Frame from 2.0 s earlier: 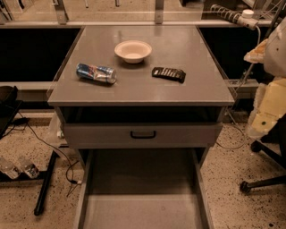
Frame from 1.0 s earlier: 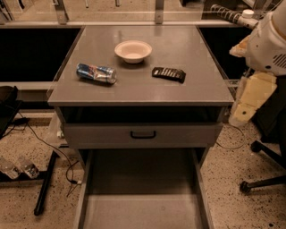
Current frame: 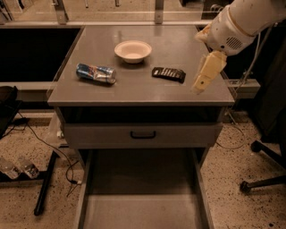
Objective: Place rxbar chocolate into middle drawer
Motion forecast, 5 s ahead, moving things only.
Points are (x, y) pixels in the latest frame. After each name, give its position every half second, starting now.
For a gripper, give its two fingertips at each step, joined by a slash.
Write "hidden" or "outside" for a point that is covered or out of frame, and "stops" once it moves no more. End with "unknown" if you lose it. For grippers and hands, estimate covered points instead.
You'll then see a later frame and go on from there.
robot gripper with yellow fingers: (195, 92)/(196, 37) (191, 89)/(195, 36) (186, 86)/(194, 34) (183, 84)/(193, 32) (181, 81)/(192, 33) (180, 80)/(192, 36) (179, 82)/(189, 42) (175, 86)/(182, 49) (173, 86)/(178, 53) (171, 85)/(176, 58) (171, 83)/(174, 61)

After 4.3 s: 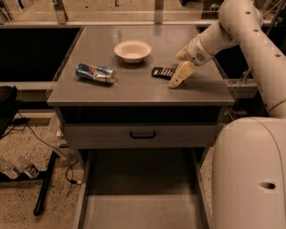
black rxbar chocolate bar: (169, 75) (169, 75) (168, 76) (168, 76) (168, 76) (180, 71) (198, 61) (203, 82) (198, 118) (183, 154) (177, 165)
robot gripper with yellow fingers: (172, 86)/(177, 56) (171, 84)/(175, 60) (171, 82)/(173, 64) (170, 80)/(172, 67) (170, 80)/(172, 67) (182, 75)/(184, 62) (200, 67)/(203, 52) (205, 91)/(209, 74) (199, 128)/(203, 110) (184, 163)/(189, 146) (177, 174)/(182, 157)

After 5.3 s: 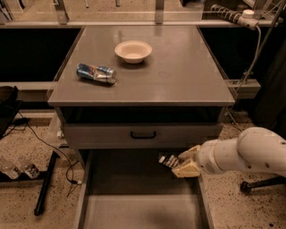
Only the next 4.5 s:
black rxbar chocolate bar: (175, 164) (171, 164) (170, 164) (168, 169) (164, 181) (161, 193) (159, 202) (157, 201) (158, 199) (160, 198)
robot gripper with yellow fingers: (175, 172)/(180, 157) (170, 170)/(176, 157) (169, 170)/(176, 158) (166, 175)/(173, 163) (163, 186)/(170, 174) (161, 198)/(166, 187) (158, 207)/(164, 195) (156, 207)/(162, 195) (157, 207)/(165, 192) (158, 207)/(168, 190)

